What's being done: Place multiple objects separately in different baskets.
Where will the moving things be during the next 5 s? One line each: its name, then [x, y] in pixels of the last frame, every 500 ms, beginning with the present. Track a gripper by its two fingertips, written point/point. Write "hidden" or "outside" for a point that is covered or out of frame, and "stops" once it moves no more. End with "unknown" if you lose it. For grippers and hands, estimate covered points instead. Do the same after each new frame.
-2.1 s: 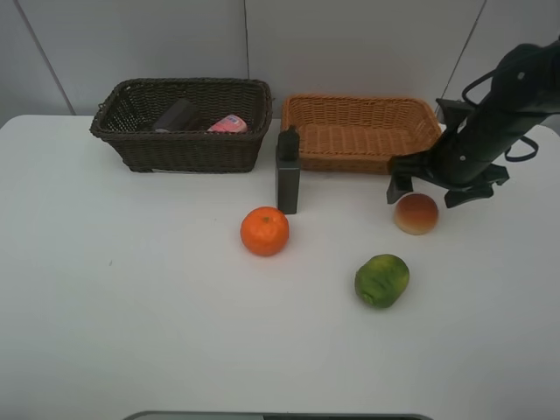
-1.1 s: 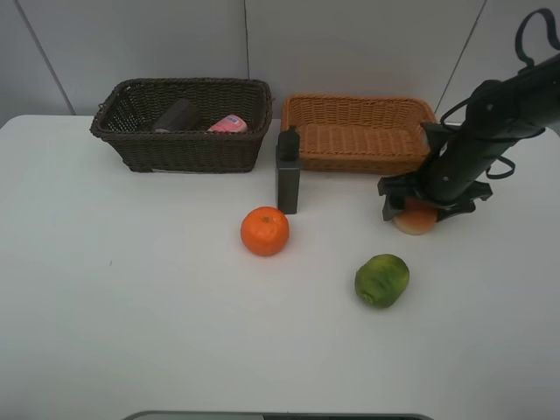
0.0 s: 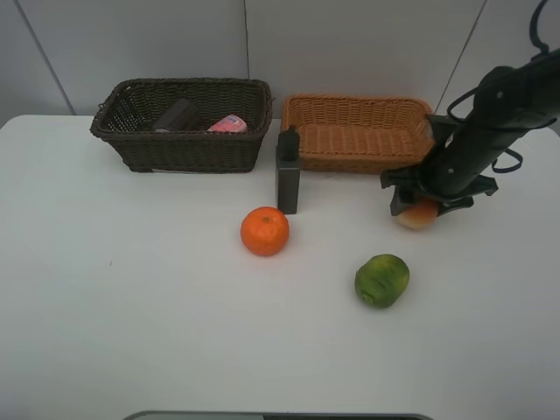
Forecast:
red-yellow peach: [417, 209] [422, 157] [417, 119] [395, 118] [382, 129] [381, 126] [381, 132] stops
gripper: [394, 214]/[437, 216] [399, 165]/[443, 165] [394, 129]/[437, 127] [376, 126]/[414, 123] [362, 134]/[402, 130] [360, 132]/[409, 128] [376, 123]/[429, 120] [395, 165]/[458, 171] [372, 222]/[445, 232] [359, 248]/[432, 271] [345, 266]/[416, 294]

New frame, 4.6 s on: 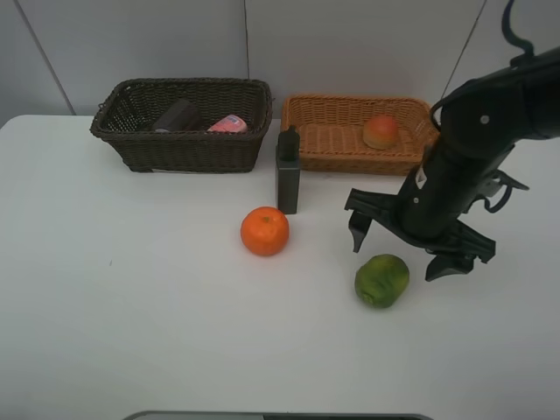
green lime: [382, 281] [382, 281] [382, 281] [380, 281] [380, 283] [381, 285] [382, 241] [378, 172] [365, 131] [347, 112] [339, 126]
gripper: [356, 252]/[429, 280] [341, 271]/[411, 299] [339, 275]/[404, 302] [345, 285]/[400, 307] [350, 293]/[398, 310] [351, 295]/[400, 311] [351, 260]/[402, 262] [351, 191]/[397, 188] [341, 146]/[383, 143] [325, 124]/[363, 121] [318, 136]/[354, 133]

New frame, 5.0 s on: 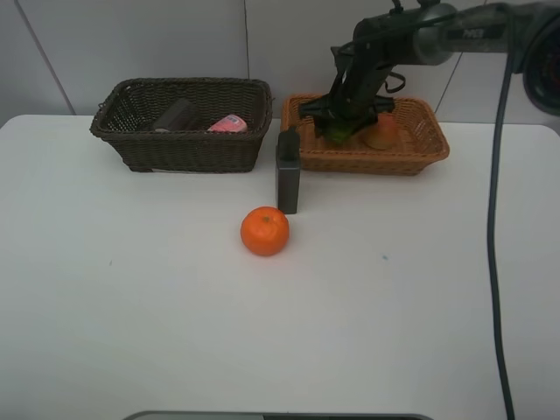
gripper: [318, 137]/[353, 134] [311, 136]/[358, 132] [311, 118]/[362, 114] [297, 102]/[357, 97] [262, 114]/[332, 112] [248, 148]/[319, 142] [258, 162]/[321, 155] [256, 175]/[316, 168] [274, 178]/[302, 175] [275, 175]/[303, 171] [275, 171]/[304, 168]

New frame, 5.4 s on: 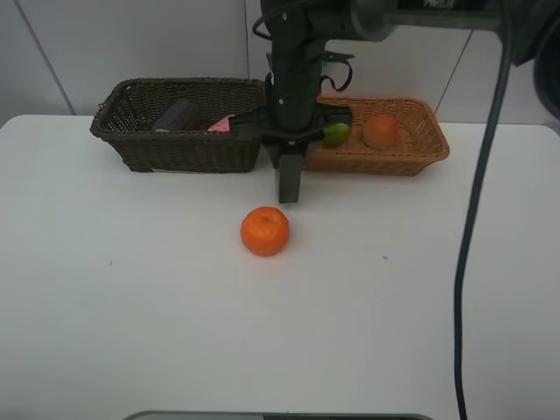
dark rectangular bottle: [290, 161] [290, 110] [262, 81] [214, 89] [196, 98] [202, 108] [199, 115] [196, 123] [193, 130] stops
dark cup: [176, 118] [176, 118] [176, 118] [176, 118] [176, 118] [176, 118] [167, 117] [158, 116] [150, 115] stops
gripper: [276, 168]/[304, 165] [276, 112]/[307, 106] [246, 83]/[277, 76] [197, 92]/[222, 88] [181, 102]/[204, 98] [190, 111]/[214, 107] [202, 120]/[238, 113] [214, 129]/[263, 118] [226, 138]/[288, 124] [222, 228]/[274, 187] [229, 245]/[284, 199]

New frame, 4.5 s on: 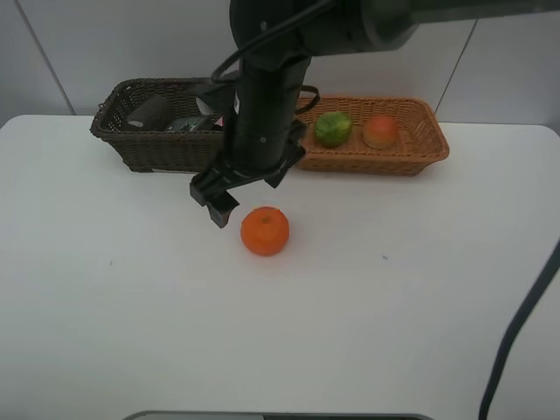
orange: [265, 231] [265, 231] [265, 231] [265, 231] [266, 231] [268, 224] [269, 214] [284, 181] [356, 144] [389, 115] [402, 119]
gripper: [221, 227]/[274, 186] [228, 245]/[284, 199] [246, 245]/[291, 206] [248, 257]/[289, 219] [251, 257]/[285, 222] [252, 249]/[285, 218] [251, 238]/[287, 207] [260, 203]/[307, 175] [328, 156]/[380, 146] [362, 120]/[412, 123] [377, 123]/[424, 126]

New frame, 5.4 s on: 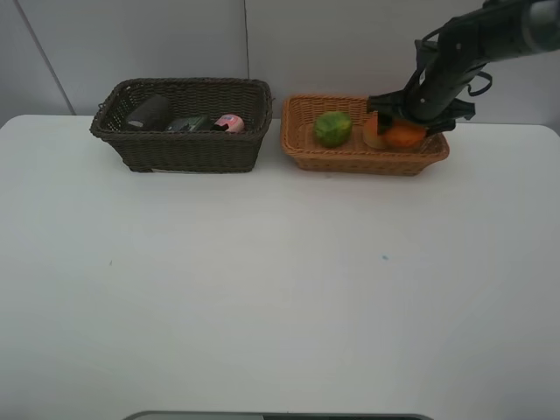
orange: [404, 130] [404, 138] [403, 143] stops
gripper: [381, 134]/[428, 136] [381, 134]/[432, 138] [391, 135]/[452, 140] [449, 126]/[529, 128] outside outside outside outside outside outside outside

